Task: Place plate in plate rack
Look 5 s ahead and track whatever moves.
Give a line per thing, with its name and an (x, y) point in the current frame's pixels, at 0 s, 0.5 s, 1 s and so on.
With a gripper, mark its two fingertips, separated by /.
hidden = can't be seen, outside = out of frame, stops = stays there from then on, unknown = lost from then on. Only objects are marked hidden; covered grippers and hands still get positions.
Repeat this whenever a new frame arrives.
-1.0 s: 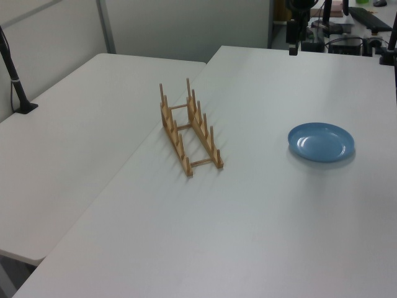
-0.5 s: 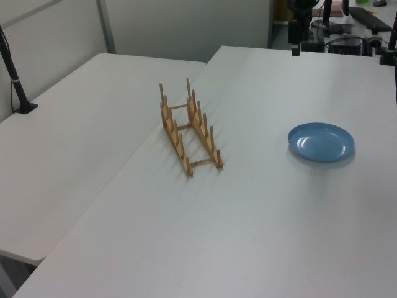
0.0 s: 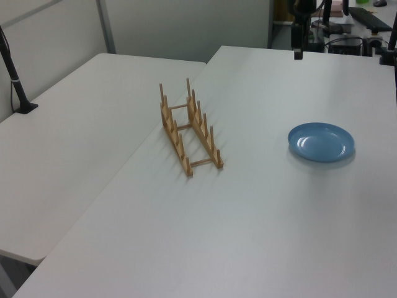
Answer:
blue plate: (321, 142) (321, 142) (321, 142) (321, 142) (312, 135) (287, 103) (248, 76) (207, 66) (191, 74) (185, 83) (187, 93)
gripper: (304, 45)/(298, 60) (309, 67)/(311, 80) (312, 101)/(319, 113) (314, 125)/(317, 129) (306, 117)/(306, 118) (284, 82)/(284, 82) (261, 54)/(260, 55) (228, 44)/(228, 45) (215, 55)/(214, 56) (210, 64)/(209, 65) (210, 73)/(209, 74)

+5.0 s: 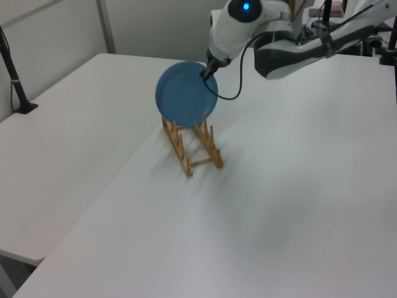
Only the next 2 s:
blue plate: (187, 94) (191, 106) stops
gripper: (210, 74)/(209, 75) (216, 71)/(204, 86) (225, 63)/(206, 78) (271, 49)/(258, 63) (308, 39)/(299, 52)

